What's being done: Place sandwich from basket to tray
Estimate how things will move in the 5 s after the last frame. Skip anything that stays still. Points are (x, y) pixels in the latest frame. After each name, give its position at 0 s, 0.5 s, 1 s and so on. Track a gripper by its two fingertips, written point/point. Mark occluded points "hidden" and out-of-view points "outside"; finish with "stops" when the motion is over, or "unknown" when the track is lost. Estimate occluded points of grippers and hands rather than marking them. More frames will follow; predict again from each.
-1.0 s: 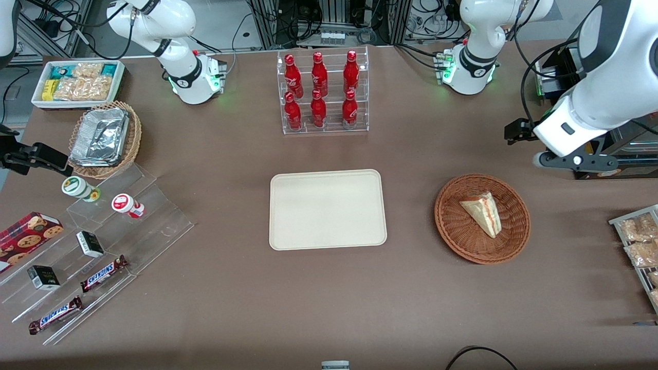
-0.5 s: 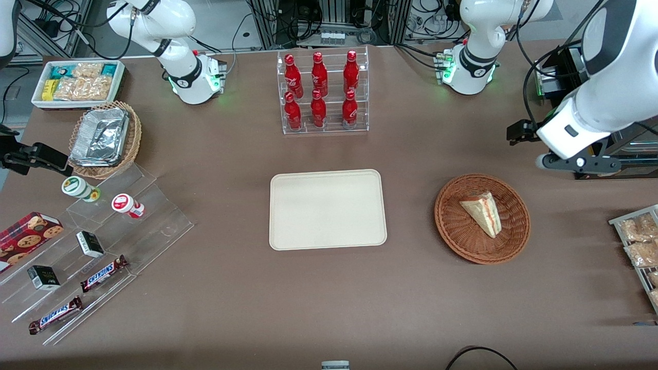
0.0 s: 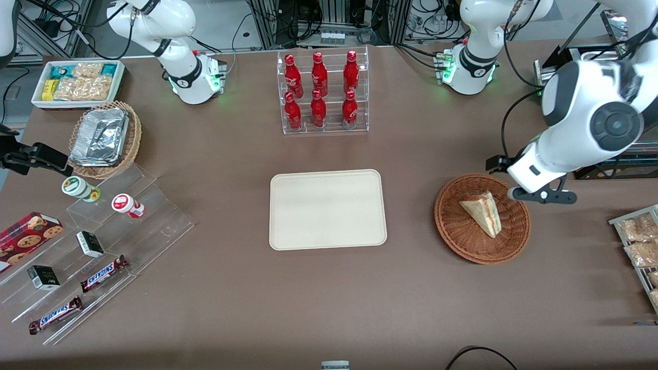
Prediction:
triangular sandwich: (483, 213) (483, 213) (483, 213) (483, 213) (483, 213) (471, 212) (412, 212) (353, 212) (336, 211) (331, 210) (330, 210)
right gripper: (510, 194)/(529, 194) (488, 203)/(507, 203) (488, 210)/(504, 203) (485, 214)/(500, 207) (481, 214)/(494, 208) (468, 214)/(480, 208) (407, 214)/(420, 211) (347, 214)/(359, 214) (329, 214)/(342, 212) (324, 213)/(339, 210) (334, 213)/(353, 210)

